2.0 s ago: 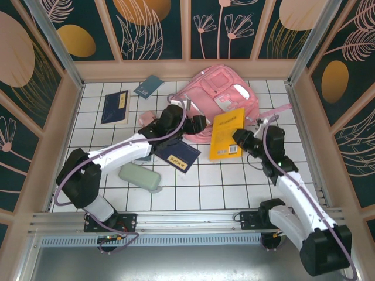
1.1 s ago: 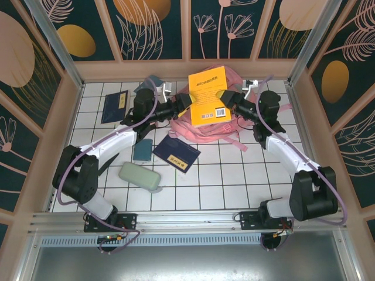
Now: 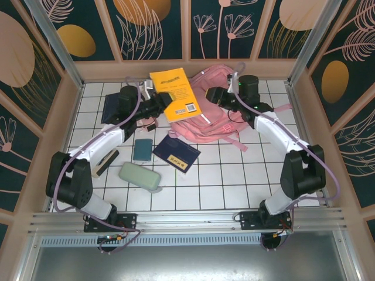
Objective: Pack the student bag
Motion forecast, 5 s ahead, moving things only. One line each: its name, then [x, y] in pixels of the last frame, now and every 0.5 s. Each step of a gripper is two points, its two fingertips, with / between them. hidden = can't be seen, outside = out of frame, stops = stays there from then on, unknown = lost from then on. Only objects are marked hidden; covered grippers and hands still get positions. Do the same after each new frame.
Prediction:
yellow book: [175, 95] [156, 105] [153, 109] [153, 111] [158, 108] hidden hidden hidden hidden hidden hidden
pink backpack: [214, 104] [214, 104] [214, 104] [214, 104] [216, 105] [213, 104] [211, 104] [208, 104] [213, 104] [221, 105] [225, 105]
robot's left gripper: [173, 99]/[174, 98] [153, 109]/[155, 107] [151, 114]/[153, 112] [151, 116]/[153, 114] [156, 111]/[157, 110] [185, 102]/[186, 100] [207, 104]/[209, 102] [221, 108]/[224, 106] [208, 109]/[220, 102] [179, 110]/[193, 103] [165, 134]/[174, 129]
robot's right gripper: [206, 94]/[214, 97] [190, 108]/[199, 107] [186, 114]/[194, 112] [192, 107]/[192, 107] [208, 84]/[209, 84] [206, 81]/[207, 81] [203, 78]/[204, 78] [205, 75]/[206, 75] [215, 76]/[216, 76] [218, 82]/[218, 82] [206, 102]/[214, 104]

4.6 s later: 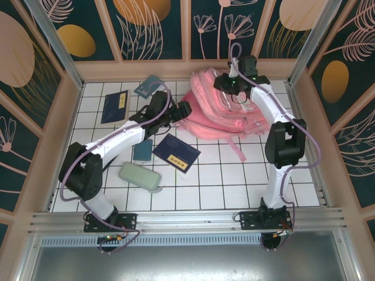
navy book with yellow label: [176, 153] [176, 153] [177, 153] [178, 152] [176, 151] [176, 152] [172, 152] [170, 150] [172, 149] [192, 113] [191, 95]
robot's left gripper: [173, 114]/[188, 108] [165, 138]/[172, 135] [161, 154]/[165, 152] [162, 156]/[165, 154] [158, 149]/[162, 148] [156, 159]/[160, 158] [156, 160]/[158, 158] [156, 159]/[159, 158] [156, 157]/[161, 155] [159, 116]/[169, 108] [170, 105]/[174, 94]
robot's right gripper: [215, 84]/[218, 86] [202, 109]/[211, 110] [181, 132]/[190, 132] [183, 143]/[190, 143] [183, 146]/[190, 146] [183, 145]/[190, 146] [178, 148]/[184, 149] [171, 144]/[175, 145] [178, 143]/[179, 143] [199, 110]/[200, 111] [201, 91]/[201, 92]

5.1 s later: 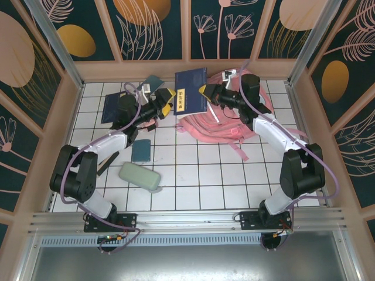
navy book with yellow label: [191, 91] [188, 90] [186, 89] [186, 85] [183, 86] [182, 89] [171, 90] [160, 94] [159, 99] [169, 100] [193, 102]
robot's left gripper: [171, 104]/[174, 93] [175, 103]/[175, 93] [177, 99]/[175, 90] [171, 103]/[172, 93] [173, 94]/[169, 86] [172, 93]/[172, 92] [161, 92]/[161, 92] [152, 101]/[152, 100] [151, 103]/[151, 102] [153, 104]/[154, 103] [184, 104]/[185, 103]
robot's right gripper: [200, 90]/[201, 91] [199, 86]/[200, 87] [195, 90]/[195, 90] [196, 83]/[196, 84] [192, 85]/[193, 86] [192, 88]/[192, 89] [197, 90]/[202, 93] [196, 110]/[204, 110] [203, 108]/[203, 108] [212, 80]/[213, 80] [217, 76]/[218, 76]

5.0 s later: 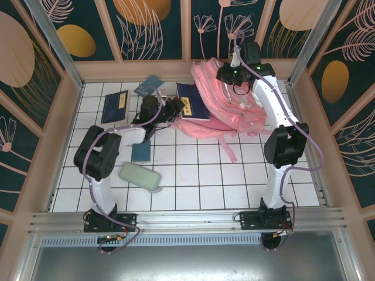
pink backpack: [221, 102] [217, 102] [214, 101] [217, 102] [222, 106] [225, 110] stops
green pencil case: [140, 176] [140, 176] [140, 176] [140, 176] [140, 176] [140, 176] [140, 176] [140, 176] [140, 176] [140, 176] [150, 169]
small teal wallet: [141, 150] hidden hidden hidden [141, 150] [141, 150] [141, 150] [141, 150] [141, 150] [141, 150] [147, 145]
robot's left gripper: [185, 104]/[185, 103] [214, 97]/[214, 96] [226, 105]/[229, 101] [209, 103]/[220, 93] [167, 106]/[181, 94] [139, 117]/[156, 106] [128, 123]/[144, 112] [124, 112]/[138, 103] [110, 120]/[126, 107] [97, 121]/[113, 106] [95, 124]/[111, 109]
robot's right gripper: [217, 76]/[218, 76] [218, 73]/[218, 73] [219, 72]/[219, 72] [224, 73]/[224, 74] [219, 86]/[219, 86] [208, 98]/[214, 99] [198, 101]/[210, 103] [192, 101]/[209, 103] [161, 130]/[177, 123] [140, 172]/[154, 158] [141, 185]/[153, 169]

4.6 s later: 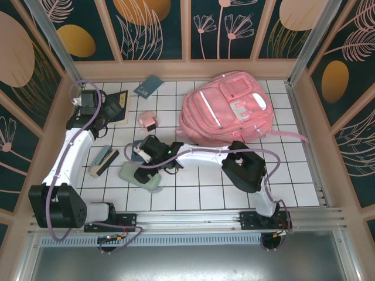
green pencil case: [140, 176] [153, 167] [165, 158] [178, 149] [180, 151] [180, 152] [179, 153] [178, 150] [180, 138] [192, 131] [204, 125]
small teal wallet: [141, 150] [149, 143] [156, 136] [163, 129] [163, 129] [163, 130] [162, 130] [162, 130] hidden hidden hidden
robot's left gripper: [96, 121]/[112, 106] [95, 125]/[112, 110] [102, 129]/[117, 114] [117, 138]/[129, 124] [147, 147]/[160, 136] [169, 150]/[185, 140] [170, 154]/[184, 147] [169, 150]/[181, 145] [172, 125]/[183, 119] [196, 107]/[206, 102] [203, 114]/[216, 106]
robot's right gripper: [140, 176]/[153, 161] [142, 184]/[154, 168] [163, 168]/[173, 161] [175, 161]/[189, 157] [180, 141]/[196, 140] [199, 120]/[215, 120] [200, 119]/[213, 117] [206, 116]/[206, 116] [222, 94]/[222, 94] stops

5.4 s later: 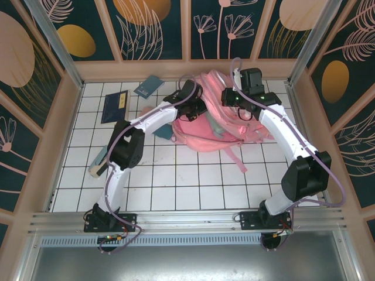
navy book with yellow label: [115, 108] [115, 108] [115, 108] [115, 108] [118, 113] [127, 127] [135, 138] [135, 140] [135, 140] [135, 137] [134, 134]
robot's left gripper: [198, 114]/[213, 104] [163, 111]/[179, 100] [124, 107]/[140, 98] [113, 113]/[117, 110] [116, 115]/[118, 113] [132, 133]/[134, 131] [136, 147]/[139, 142] [122, 148]/[130, 140] [120, 148]/[128, 141] [123, 151]/[130, 144] [132, 144]/[137, 138]
robot's right gripper: [224, 96]/[224, 96] [216, 104]/[217, 104] [194, 109]/[206, 109] [167, 111]/[184, 109] [158, 109]/[177, 107] [154, 113]/[171, 111] [151, 127]/[158, 126] [146, 138]/[152, 137] stops

